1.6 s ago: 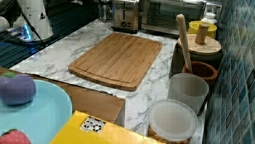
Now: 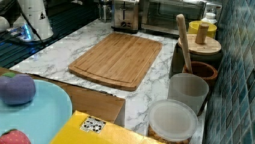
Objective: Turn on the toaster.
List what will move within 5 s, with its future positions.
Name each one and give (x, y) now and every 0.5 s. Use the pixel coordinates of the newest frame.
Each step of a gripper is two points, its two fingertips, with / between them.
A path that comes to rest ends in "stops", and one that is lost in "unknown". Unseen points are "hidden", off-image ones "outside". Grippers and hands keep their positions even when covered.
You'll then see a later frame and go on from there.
black toaster lever: (123, 9) (123, 9) (123, 9) (123, 9) (123, 10) (123, 12) (123, 14) (123, 16) stops
black robot gripper: outside outside outside outside (122, 6)/(125, 7) (122, 10)/(125, 10) (122, 13)/(125, 13) (122, 15)/(125, 15) (122, 16)/(125, 17) (122, 16)/(125, 16) (122, 13)/(126, 14)

